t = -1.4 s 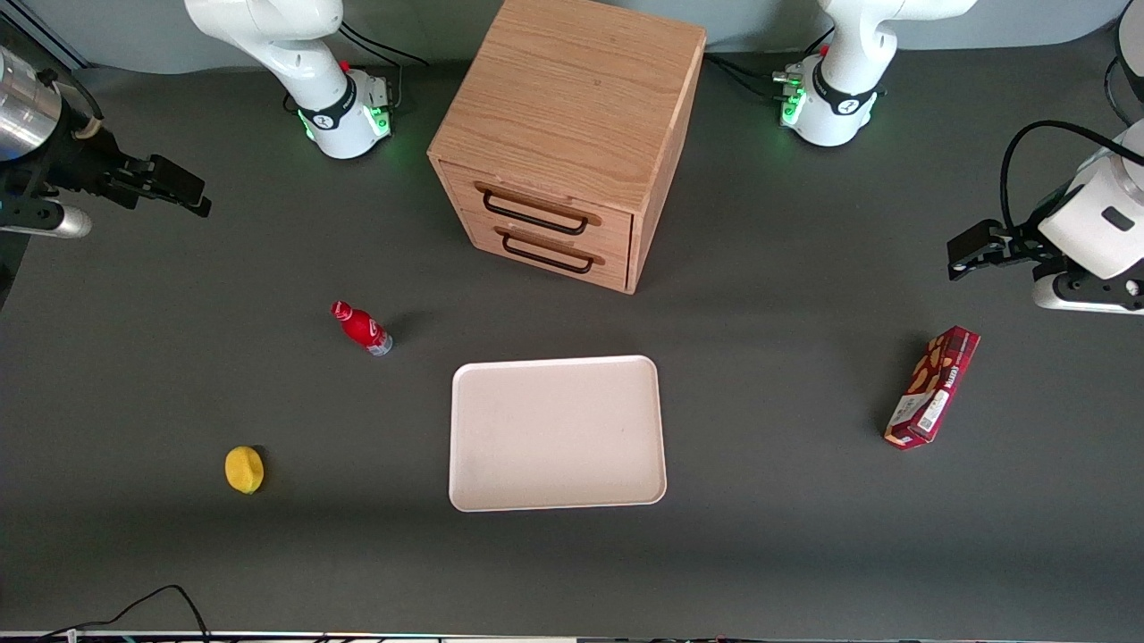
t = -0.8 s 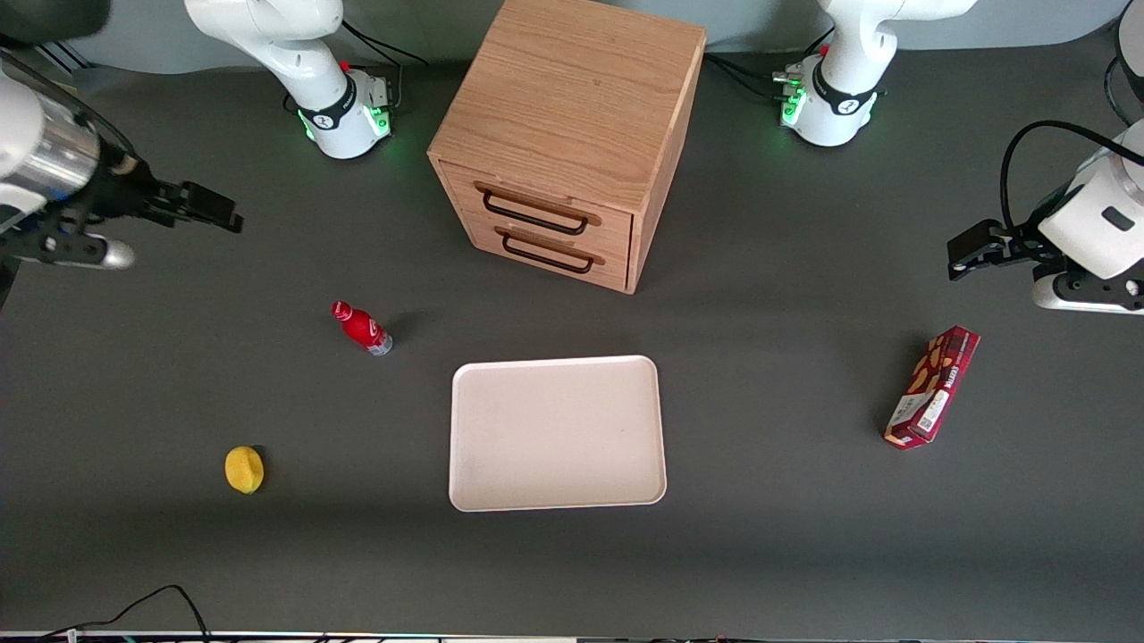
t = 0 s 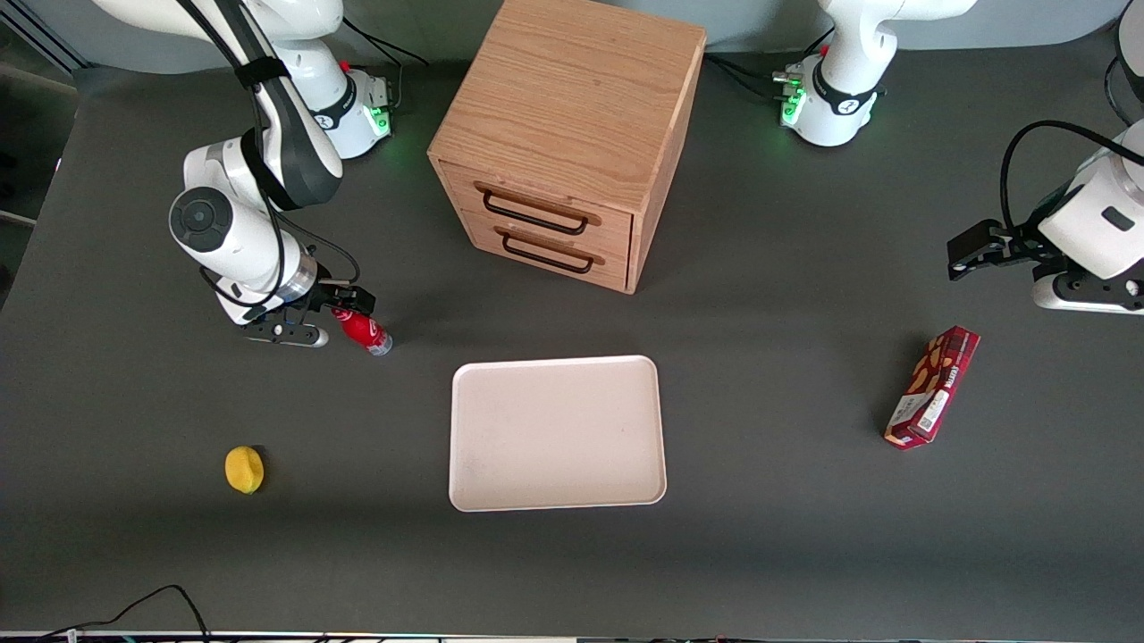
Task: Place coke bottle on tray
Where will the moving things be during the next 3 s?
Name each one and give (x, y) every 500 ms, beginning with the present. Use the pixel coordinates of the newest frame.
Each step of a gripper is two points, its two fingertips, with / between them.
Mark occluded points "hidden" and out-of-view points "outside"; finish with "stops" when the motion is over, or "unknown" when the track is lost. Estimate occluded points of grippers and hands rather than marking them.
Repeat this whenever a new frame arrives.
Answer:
red coke bottle: (363, 329) (334, 323) (305, 317) (302, 327) (401, 405) (458, 456) (463, 464)
left gripper: (357, 316)/(366, 300) (323, 308)/(332, 293) (289, 300)/(297, 286) (279, 311)/(287, 299) (381, 403)/(388, 391) (447, 461)/(454, 448) (454, 470)/(461, 457)

